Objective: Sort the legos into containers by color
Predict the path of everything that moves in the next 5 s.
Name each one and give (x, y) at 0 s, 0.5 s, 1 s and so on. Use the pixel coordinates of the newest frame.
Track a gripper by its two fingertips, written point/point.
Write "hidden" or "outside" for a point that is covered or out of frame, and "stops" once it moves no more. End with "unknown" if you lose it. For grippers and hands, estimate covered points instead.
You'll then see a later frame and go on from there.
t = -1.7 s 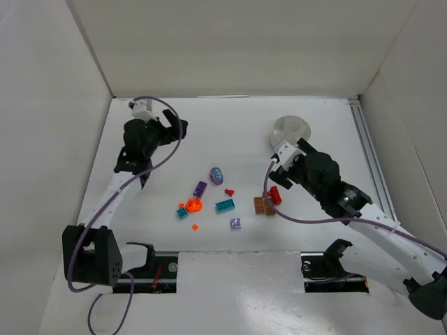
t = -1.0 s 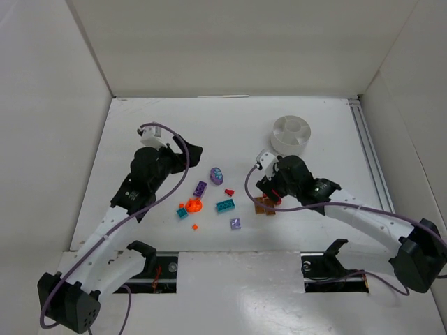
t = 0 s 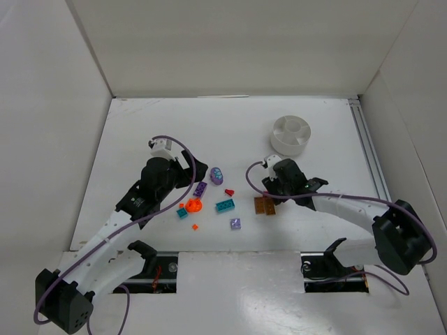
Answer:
large red lego brick: hidden hidden (293, 124) (298, 108) (297, 108) (295, 110) hidden hidden hidden hidden hidden
robot's left gripper: (186, 171)/(206, 165) (186, 171)/(207, 166) (195, 167)/(216, 164) (197, 168)/(219, 165) (202, 166)/(223, 163) (202, 167)/(223, 164) (199, 173)/(221, 169) (200, 180)/(222, 177) (209, 191)/(232, 191) stops
robot's right gripper: (271, 195)/(280, 190) (270, 188)/(274, 185) (296, 125)/(301, 121) (299, 112)/(303, 109) (296, 112)/(300, 108) (295, 114)/(300, 109) (292, 119)/(301, 111) (262, 166)/(268, 152) (260, 198)/(262, 186) (262, 197)/(265, 187) (261, 192)/(262, 190)

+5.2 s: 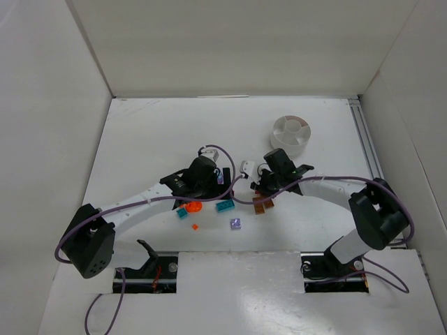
small red lego brick: (258, 192) hidden hidden (258, 191) hidden hidden hidden hidden (298, 115) hidden hidden
robot's left gripper: (210, 194)/(233, 194) (210, 194)/(233, 194) (210, 194)/(233, 194) (210, 193)/(233, 193) (209, 192)/(232, 192) (209, 192)/(232, 192) (209, 192)/(232, 192) (214, 189)/(237, 189) (217, 189)/(240, 190) (217, 190)/(240, 190) (221, 191)/(242, 192)
robot's right gripper: (260, 193)/(262, 187) (258, 195)/(260, 184) (262, 194)/(266, 182) (258, 189)/(262, 177) (255, 190)/(258, 179) (254, 190)/(257, 179) (260, 178)/(260, 176) (298, 113)/(300, 110) (299, 115)/(301, 113) (299, 118)/(304, 113) (300, 120)/(309, 112)

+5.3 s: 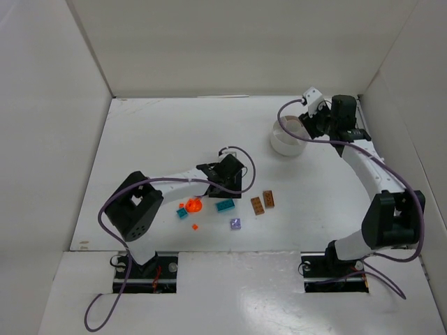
robot's left gripper: (223, 194)/(237, 195) (227, 193)/(234, 193) (225, 190)/(236, 191) (227, 189)/(236, 189) (232, 188)/(235, 188) (246, 179)/(248, 180) (260, 182)/(262, 185) (262, 178)/(264, 181) (259, 174)/(262, 177) (257, 171)/(259, 173) (258, 169)/(261, 172)
robot's right gripper: (305, 125)/(315, 117) (307, 135)/(317, 127) (303, 150)/(313, 140) (303, 154)/(313, 142) (303, 156)/(313, 144) (287, 170)/(294, 157) (269, 175)/(273, 163) (260, 176)/(264, 169) (259, 175)/(262, 171) (258, 170)/(258, 170) (263, 164)/(263, 164)

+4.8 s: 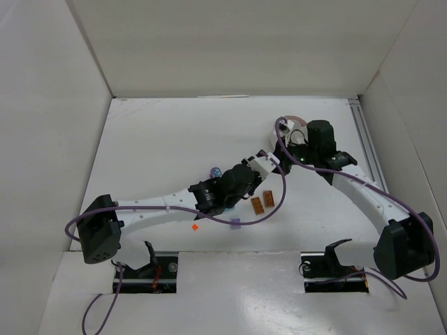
small red sloped lego: hidden hidden (256, 149) (255, 147) (254, 147) (251, 142) (250, 139) (245, 138) (244, 138) hidden (283, 131)
robot's left gripper: (257, 169)/(260, 172) (258, 169)/(261, 171) (254, 145)/(257, 144) (253, 143)/(255, 141) (251, 144)/(253, 142) (247, 140)/(249, 138) (246, 136)/(248, 134) (242, 137)/(244, 135) (240, 139)/(243, 136) (244, 152)/(257, 142) (219, 149)/(237, 136)
robot's right gripper: (259, 167)/(259, 167) (272, 158)/(272, 158) (273, 162)/(278, 153) (257, 154)/(266, 142) (248, 151)/(258, 139) (245, 146)/(255, 137) (244, 142)/(250, 136) (241, 140)/(243, 138) (240, 142)/(242, 140) (247, 147)/(249, 145) (289, 137)/(291, 136)

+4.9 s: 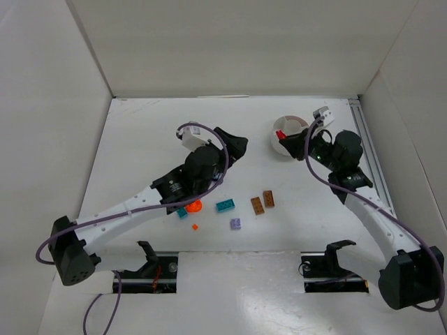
small red sloped lego: (280, 135) (297, 110) (300, 116) (301, 121) hidden hidden hidden hidden hidden hidden hidden
robot's left gripper: (227, 153)/(245, 138) (186, 148)/(208, 137) (183, 150)/(206, 142) (186, 153)/(208, 145) (187, 153)/(210, 147) (186, 176)/(208, 169) (187, 190)/(208, 181) (189, 191)/(210, 183) (189, 191)/(210, 183) (188, 192)/(210, 183) (195, 179)/(217, 173)
robot's right gripper: (280, 139)/(282, 137) (299, 113)/(301, 112) (302, 119)/(304, 117) (302, 123)/(305, 120) (300, 126)/(309, 117) (270, 155)/(281, 132) (262, 199)/(280, 186) (262, 196)/(278, 189) (263, 193)/(273, 190) (260, 182)/(267, 179) (277, 122)/(282, 116)

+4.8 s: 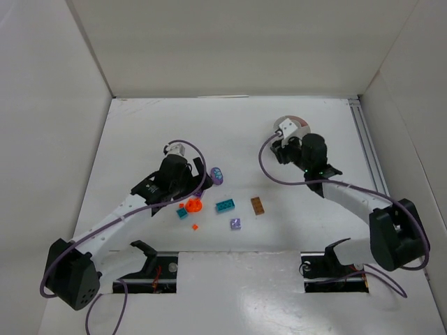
robot's left gripper: (191, 189)/(212, 181) (198, 174)/(220, 168) (200, 174)/(222, 168) (202, 173)/(223, 168) (201, 172)/(223, 167) (187, 179)/(209, 171) (176, 199)/(198, 187) (176, 200)/(197, 188) (181, 195)/(203, 185) (192, 174)/(215, 167) (196, 174)/(219, 167)
robot's right gripper: (270, 147)/(276, 141) (277, 116)/(282, 109) (283, 114)/(287, 108) (285, 119)/(290, 113) (285, 119)/(296, 107) (270, 158)/(286, 141) (252, 211)/(266, 196) (251, 206)/(257, 201) (257, 177)/(263, 172) (288, 113)/(294, 107) (286, 118)/(291, 112)

